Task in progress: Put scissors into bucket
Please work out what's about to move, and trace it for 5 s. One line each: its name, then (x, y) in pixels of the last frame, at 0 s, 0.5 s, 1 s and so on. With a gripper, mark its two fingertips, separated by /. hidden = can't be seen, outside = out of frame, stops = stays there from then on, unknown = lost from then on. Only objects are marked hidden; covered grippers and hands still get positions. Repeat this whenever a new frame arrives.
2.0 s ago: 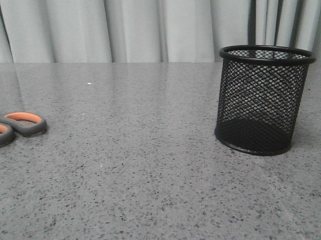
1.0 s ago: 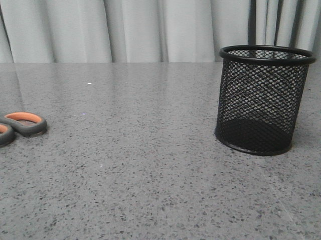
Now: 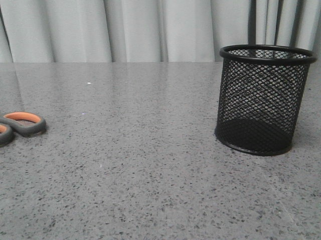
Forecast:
grey and orange scissors: (10, 125) (10, 125) (10, 125) (10, 125) (10, 125) (11, 124) (22, 113) (35, 101) hidden hidden hidden
left gripper: outside outside outside outside outside outside (4, 119)/(12, 110) (10, 113)/(24, 104) outside outside outside

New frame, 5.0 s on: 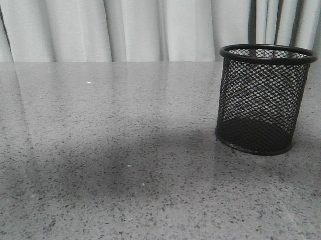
grey and orange scissors: hidden hidden hidden hidden (261, 4) (279, 16) (272, 58) (276, 60) stops
black mesh cup: (261, 100) (261, 100) (261, 100) (261, 100) (261, 100) (259, 99) (252, 96) stops

